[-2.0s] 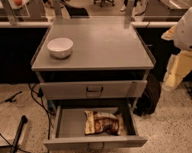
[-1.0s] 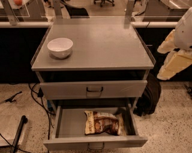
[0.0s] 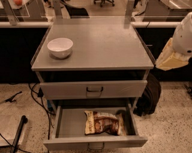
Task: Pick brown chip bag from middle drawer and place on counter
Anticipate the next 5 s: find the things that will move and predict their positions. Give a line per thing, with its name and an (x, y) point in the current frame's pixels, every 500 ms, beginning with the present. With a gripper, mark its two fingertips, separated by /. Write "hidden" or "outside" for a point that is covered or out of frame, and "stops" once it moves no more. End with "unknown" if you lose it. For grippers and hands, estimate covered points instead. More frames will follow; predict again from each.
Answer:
robot gripper: (156, 67)/(156, 64) (146, 78)/(146, 76) (133, 93)/(133, 91) (133, 96)/(133, 93) (126, 104)/(126, 102) (118, 114)/(118, 112) (111, 119)/(111, 117) (111, 120)/(111, 118) (111, 123)/(111, 120) (110, 123)/(111, 121) (109, 126)/(111, 117)

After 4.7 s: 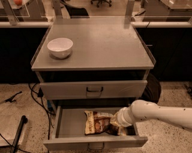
robot gripper: (110, 123)/(110, 120) (109, 128)/(111, 116) (107, 131)/(111, 113) (105, 131)/(111, 111) (104, 133)/(110, 113) (104, 134)/(109, 115) (105, 130)/(109, 117) (106, 127)/(108, 119) (107, 125)/(109, 119) (107, 123)/(109, 118) (108, 121)/(109, 117)

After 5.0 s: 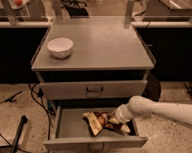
brown chip bag: (107, 123) (107, 118) (109, 113) (110, 108) (112, 100) (114, 92) (114, 82) (113, 67) (108, 52) (103, 41) (102, 40)
robot gripper: (108, 121)/(109, 117) (109, 116)/(111, 111) (111, 110)/(112, 106) (112, 106)/(114, 102) (114, 98)/(115, 93) (115, 91)/(117, 86) (115, 80)/(117, 75) (114, 65)/(117, 60) (111, 50)/(113, 45) (107, 39)/(109, 35) (105, 39)/(108, 34)

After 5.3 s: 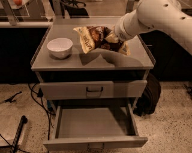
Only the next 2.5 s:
brown chip bag: (102, 40) (105, 43) (105, 44) stops
robot gripper: (105, 39)/(107, 35) (106, 42)/(109, 38) (107, 44)/(109, 40) (106, 47)/(109, 41) (104, 52)/(110, 39) (102, 57)/(111, 37)

